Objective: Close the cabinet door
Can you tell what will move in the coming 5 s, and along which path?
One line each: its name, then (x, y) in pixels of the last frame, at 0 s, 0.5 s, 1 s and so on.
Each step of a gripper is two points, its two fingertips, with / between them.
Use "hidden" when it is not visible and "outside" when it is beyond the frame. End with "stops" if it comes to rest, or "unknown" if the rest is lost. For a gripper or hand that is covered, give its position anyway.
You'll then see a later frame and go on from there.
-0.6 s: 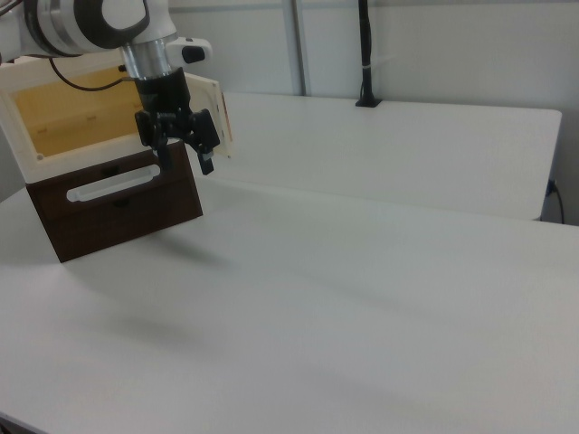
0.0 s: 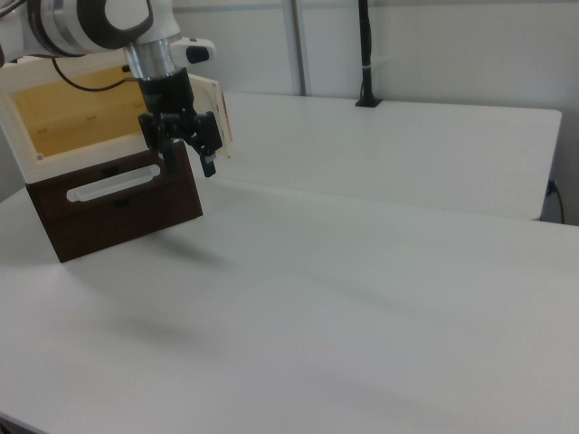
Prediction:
cream cabinet door with orange handle: (185, 108) (185, 108) (183, 108) (181, 109) (178, 111) (153, 113) (114, 115) (90, 115) (88, 112) stops
gripper: (211, 174)/(177, 171) (194, 166)/(191, 166) (209, 89)/(208, 88) (227, 56)/(227, 56) (212, 72)/(212, 72) (186, 87)/(186, 87) (125, 97)/(125, 97) (96, 91)/(95, 91) (150, 117)/(149, 117) (194, 163)/(194, 163) (202, 175)/(192, 174)

